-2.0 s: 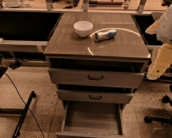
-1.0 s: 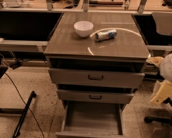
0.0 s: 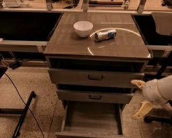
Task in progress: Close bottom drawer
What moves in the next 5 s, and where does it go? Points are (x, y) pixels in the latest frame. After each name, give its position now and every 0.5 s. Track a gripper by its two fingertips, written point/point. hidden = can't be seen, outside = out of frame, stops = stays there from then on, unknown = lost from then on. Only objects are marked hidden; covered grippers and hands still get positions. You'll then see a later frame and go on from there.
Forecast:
white robot gripper with yellow fingers: (131, 81)/(132, 118) (126, 87)/(127, 122) (123, 94)/(127, 128) (119, 101)/(128, 135) (118, 103)/(128, 137) (113, 111)/(125, 137) (111, 114)/(123, 137) (108, 117)/(119, 137) (106, 120)/(115, 137) (106, 123)/(114, 137) (108, 130)/(112, 137)

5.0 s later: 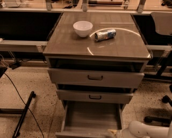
grey drawer with black handle: (92, 121) (92, 121) (92, 121) (92, 121) (92, 121) (93, 119) (93, 115) (93, 112) (93, 111) (93, 108) (93, 106)
white robot gripper with yellow fingers: (108, 130)/(112, 137) outside outside outside outside (110, 135)/(109, 137) (110, 130)/(109, 132) (112, 125)/(111, 127) (109, 123)/(109, 125) (103, 118)/(103, 119) (100, 113)/(99, 115)

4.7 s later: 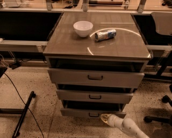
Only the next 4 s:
white robot gripper with yellow fingers: (101, 115)/(101, 116) (99, 112)/(99, 114) (100, 112)/(100, 114) (103, 113)/(102, 115) (105, 115)/(104, 116) (103, 111)/(103, 112) (103, 108)/(102, 110) (103, 108)/(103, 110) (106, 111)/(105, 113)

